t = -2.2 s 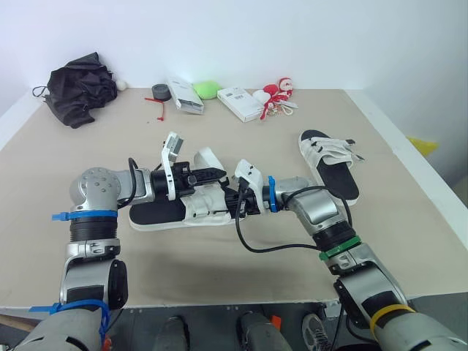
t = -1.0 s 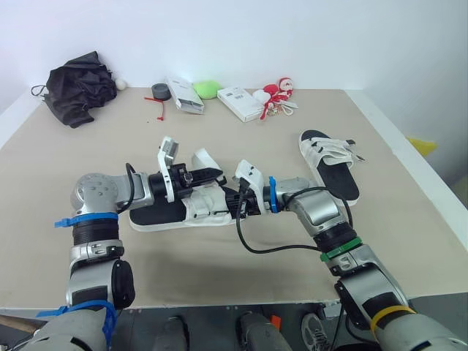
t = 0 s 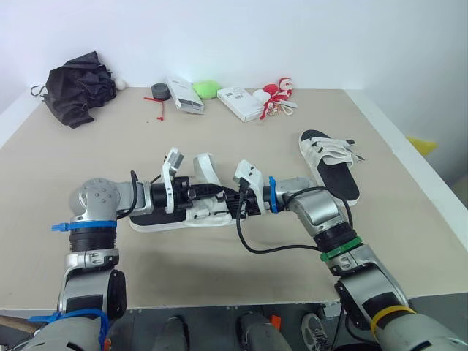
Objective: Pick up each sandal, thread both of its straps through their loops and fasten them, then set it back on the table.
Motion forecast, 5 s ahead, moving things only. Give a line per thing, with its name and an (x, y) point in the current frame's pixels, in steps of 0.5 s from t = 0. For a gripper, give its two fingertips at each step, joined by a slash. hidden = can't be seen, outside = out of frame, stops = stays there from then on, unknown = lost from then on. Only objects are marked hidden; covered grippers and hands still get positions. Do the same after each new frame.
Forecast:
left gripper: (223, 189)/(222, 191) (224, 198)/(223, 199) (225, 208)/(224, 207) (226, 214)/(225, 213) (231, 229)/(224, 207) (237, 196)/(231, 194) (228, 189)/(225, 192) (227, 198)/(225, 198) (224, 209)/(223, 207) (220, 219)/(219, 214) (214, 228)/(214, 210)

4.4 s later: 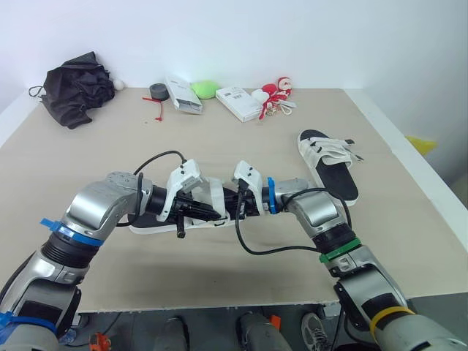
left gripper: (222, 217)/(220, 215) (216, 226)/(215, 211) (205, 256)/(207, 227) (201, 280)/(201, 247) (210, 254)/(203, 230) (216, 244)/(207, 222) (229, 242)/(217, 219) (235, 236)/(224, 216) (236, 220)/(227, 209) (238, 204)/(230, 202) (234, 191)/(229, 193)

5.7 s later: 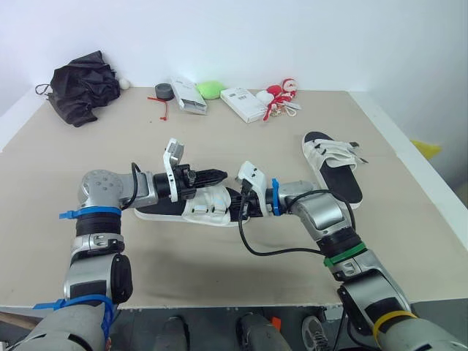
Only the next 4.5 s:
white sandal with black insole: (193, 203) (194, 203) (194, 203) (207, 204) (214, 204) (216, 203) (217, 196) (176, 180) (134, 164) (110, 155)
left gripper: (227, 174)/(224, 178) (222, 171)/(215, 184) (219, 167)/(215, 179) (194, 187)/(188, 185) (182, 224)/(177, 207) (212, 231)/(207, 212) (225, 216)/(216, 200) (191, 193)/(177, 180) (157, 169)/(139, 160) (136, 155)/(116, 148)
right gripper: (215, 203)/(215, 200) (216, 205)/(216, 202) (216, 205)/(216, 202) (236, 200)/(236, 197) (260, 206)/(260, 203) (267, 233)/(268, 229) (259, 226)/(260, 223) (250, 202)/(252, 199) (242, 178)/(243, 175) (236, 164)/(238, 160)

